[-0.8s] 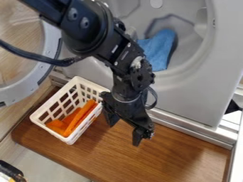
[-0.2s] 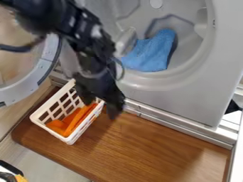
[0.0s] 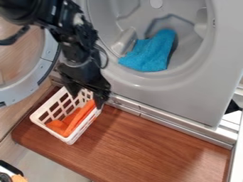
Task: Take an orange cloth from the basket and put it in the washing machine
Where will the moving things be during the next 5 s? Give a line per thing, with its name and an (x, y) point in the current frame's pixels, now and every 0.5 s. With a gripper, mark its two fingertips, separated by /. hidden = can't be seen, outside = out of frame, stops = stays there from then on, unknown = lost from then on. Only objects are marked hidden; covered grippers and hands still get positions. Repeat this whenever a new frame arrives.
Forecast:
orange cloth: (74, 120) (74, 120) (74, 120) (74, 120) (74, 120) (74, 121) (73, 118) (108, 77) (144, 36) (152, 49) (158, 57)
black robot gripper: (74, 97)/(99, 109) (69, 100)/(92, 110) (66, 101)/(88, 110) (67, 105)/(89, 113) (69, 108)/(86, 115) (73, 111)/(81, 114) (77, 105)/(82, 108) (109, 60)/(114, 62) (141, 15)/(145, 17) (145, 34)/(150, 36) (148, 43)/(157, 48)

